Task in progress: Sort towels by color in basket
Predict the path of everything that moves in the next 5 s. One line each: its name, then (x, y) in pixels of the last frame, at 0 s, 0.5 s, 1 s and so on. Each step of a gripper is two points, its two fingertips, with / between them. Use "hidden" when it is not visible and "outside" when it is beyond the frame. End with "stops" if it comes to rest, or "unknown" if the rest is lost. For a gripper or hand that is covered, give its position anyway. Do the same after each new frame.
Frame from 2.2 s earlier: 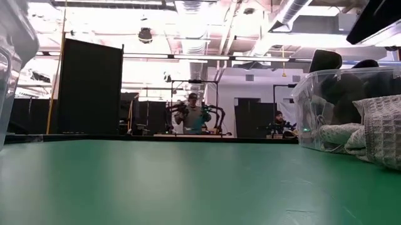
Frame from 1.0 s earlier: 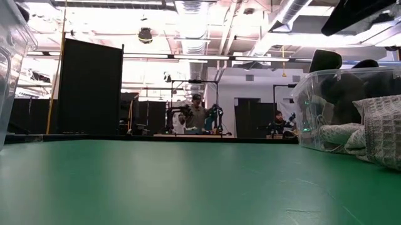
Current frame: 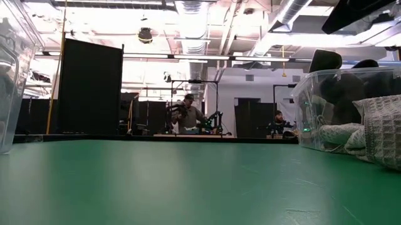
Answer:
gray waffle towel: (383, 131) (383, 131) (384, 131) (371, 135) (317, 142) (309, 142) (301, 142) (260, 132) (215, 40) (127, 17) (28, 16)
gray waffle towel with paper tag: (367, 140) (367, 140) (367, 140) (365, 139) (356, 135) (353, 134) (350, 133) (348, 136) (345, 141) stops
robot's left gripper: outside outside (197, 22)/(183, 15) (261, 86)/(256, 92) (283, 84)/(281, 90) (278, 94)/(274, 99) (284, 140)/(281, 152) (243, 145)/(243, 145) outside outside outside
robot's right gripper: (354, 5)/(324, 29) (400, 3)/(351, 35) outside outside (317, 121)/(320, 126) (291, 46)/(290, 71) (341, 2)/(328, 35) (346, 9)/(334, 39) (373, 12)/(349, 39) (359, 8)/(341, 33) outside/(339, 7)

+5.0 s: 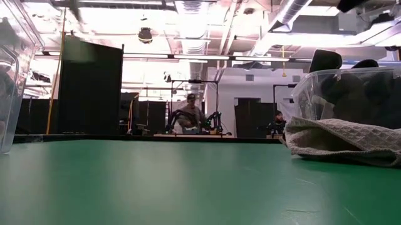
gray waffle towel: (28, 16) (15, 26) (10, 30) (10, 30) (11, 31) stops
gray waffle towel with paper tag: (345, 142) (345, 142) (345, 142) (345, 142) (345, 142) (345, 142) (345, 142) (345, 142) (337, 142) (316, 143) (277, 144)
robot's left gripper: outside outside outside outside outside outside outside outside (236, 45)/(235, 41) (234, 60)/(234, 58) (236, 101)/(234, 103)
robot's right gripper: outside/(339, 7) outside/(328, 13) outside/(326, 9) outside outside outside outside outside outside (354, 155)/(359, 155) (245, 59)/(249, 83)

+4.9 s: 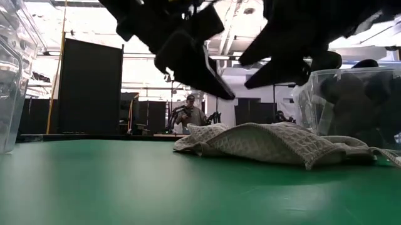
gray waffle towel: (11, 34) (11, 34) (11, 34) (11, 34) (11, 34) (11, 34) (11, 34) (11, 34) (10, 38) (9, 50) (8, 49)
gray waffle towel with paper tag: (277, 144) (277, 144) (280, 146) (254, 133) (168, 34) hidden (26, 16) (26, 16) (22, 9) (19, 6) (18, 10)
robot's left gripper: (236, 92)/(233, 93) (242, 128)/(240, 130) (240, 163)/(234, 167) (224, 139)/(223, 139) outside outside outside outside outside outside outside
robot's right gripper: (238, 65)/(244, 88) (298, 12)/(286, 48) outside/(291, 21) outside/(321, 23) outside/(341, 23) outside/(327, 27) outside/(321, 22) outside/(333, 0) outside outside outside

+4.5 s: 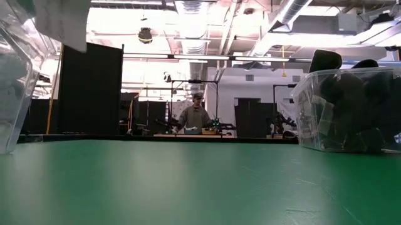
robot's left gripper: outside outside outside outside outside outside (86, 0)/outside (87, 13)/(84, 4) stops
robot's right gripper: outside outside outside outside outside outside (367, 25)/(353, 39) (366, 36)/(352, 49) outside/(357, 10) outside outside

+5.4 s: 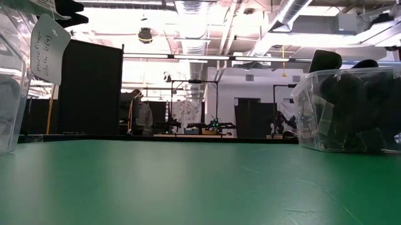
robot's left gripper: (87, 17)/(84, 7) (87, 16)/(83, 5) (93, 19)/(90, 8) (103, 41)/(100, 33) (105, 52)/(102, 46) (105, 60)/(102, 57) stops
robot's right gripper: outside outside outside outside/(328, 10) (345, 0)/(325, 13) (345, 1)/(325, 14) (343, 22)/(322, 30) (343, 47)/(321, 50) stops

